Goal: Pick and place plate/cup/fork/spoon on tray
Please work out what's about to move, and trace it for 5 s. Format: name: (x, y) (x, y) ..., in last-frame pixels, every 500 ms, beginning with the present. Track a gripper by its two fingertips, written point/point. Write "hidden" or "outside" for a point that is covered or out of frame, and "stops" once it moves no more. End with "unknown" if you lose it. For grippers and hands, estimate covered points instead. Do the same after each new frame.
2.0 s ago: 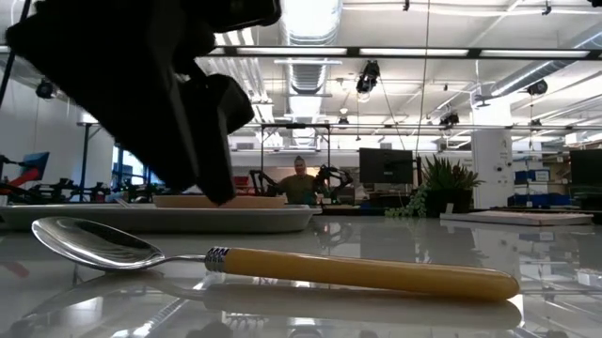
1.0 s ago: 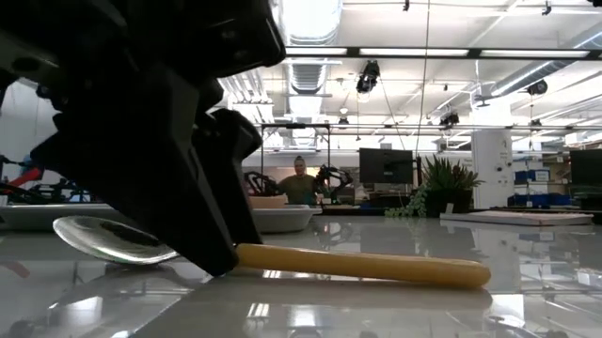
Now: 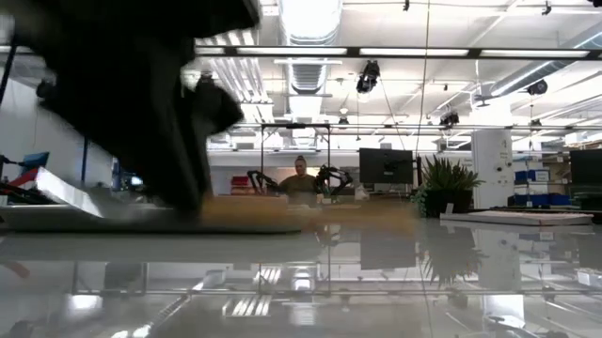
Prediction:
spoon with yellow handle: (227, 208) (226, 132) (188, 177) hidden hidden hidden hidden hidden hidden hidden hidden
robot's left gripper: (204, 207)/(201, 206) (220, 131)/(218, 131) (201, 173)/(200, 173) (168, 208)/(167, 209) (158, 216)/(152, 219) (189, 194)/(185, 196) (193, 197)/(191, 199) (192, 201)/(190, 203) (186, 211)/(184, 214) (189, 207)/(185, 211) (191, 205)/(187, 210)

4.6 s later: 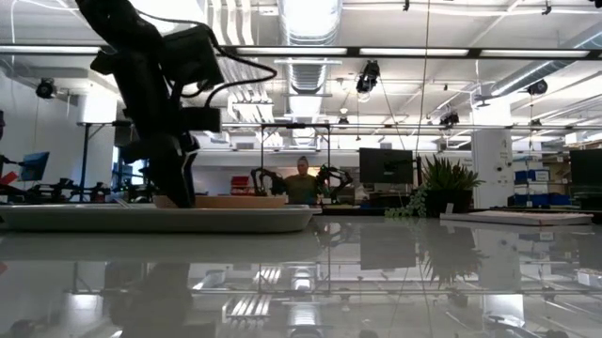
robot's left gripper: (190, 203)/(186, 207) (190, 209)/(186, 215) (190, 215)/(186, 220) (186, 220)/(184, 221) (184, 218)/(182, 219) (186, 213)/(182, 216) (205, 155)/(203, 154) (186, 9)/outside outside outside outside

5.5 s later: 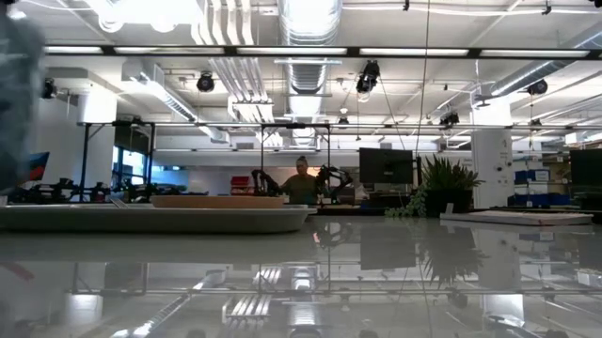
blue patterned glass cup: (8, 101) (169, 87) (125, 147) (123, 162) (114, 174) (112, 177) (112, 178) (113, 178) (116, 179) (119, 179) (120, 179)
robot's left gripper: outside (175, 45)/(175, 45) (132, 127)/(132, 127) (130, 140)/(130, 140) (111, 155)/(111, 155) (115, 154)/(116, 155) (112, 148)/(113, 151) (122, 136)/(123, 138) (103, 118)/(103, 117) (85, 151)/(85, 152) (88, 136)/(88, 136)

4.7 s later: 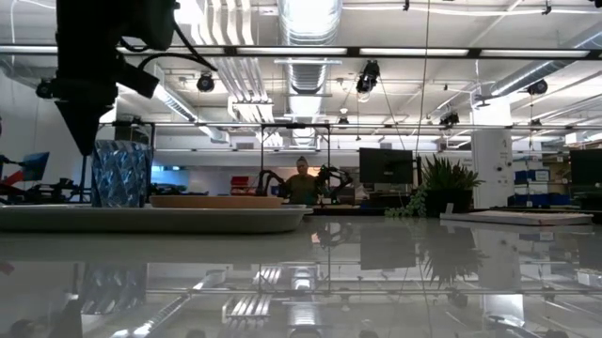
robot's left gripper: (86, 152)/(86, 153) (133, 111)/(132, 110) outside (156, 44)/(151, 42) (139, 49)/(135, 47) (141, 53)/(137, 51) (144, 71)/(140, 69) (147, 90)/(142, 88) (147, 107)/(143, 106) (146, 121)/(142, 120) (145, 131)/(141, 131)
robot's right gripper: outside outside (458, 2)/(458, 2) (473, 25)/(473, 25) (485, 15)/(485, 15) (500, 8)/(500, 8) (497, 32)/(497, 32) (494, 42)/(494, 42) stops

